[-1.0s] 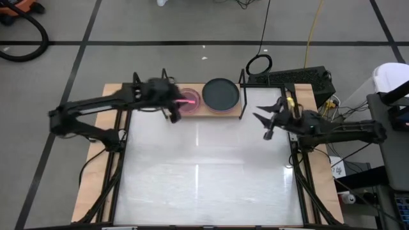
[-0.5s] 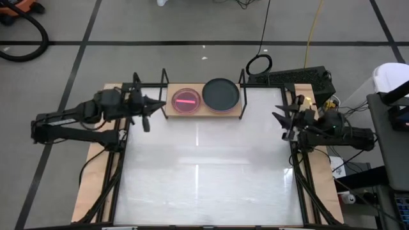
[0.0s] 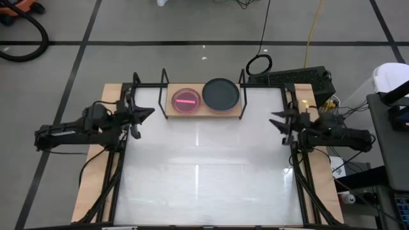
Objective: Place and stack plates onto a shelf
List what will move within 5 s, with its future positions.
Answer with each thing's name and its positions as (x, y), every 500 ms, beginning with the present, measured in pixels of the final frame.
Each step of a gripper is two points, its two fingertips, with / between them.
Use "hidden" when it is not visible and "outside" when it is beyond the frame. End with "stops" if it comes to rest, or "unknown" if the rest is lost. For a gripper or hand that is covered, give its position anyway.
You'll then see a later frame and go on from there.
robot's left gripper: (155, 109)/(155, 109) (158, 116)/(158, 116) (162, 121)/(162, 121) stops
robot's right gripper: (271, 119)/(272, 113) (259, 127)/(260, 122) (257, 127)/(258, 123) stops

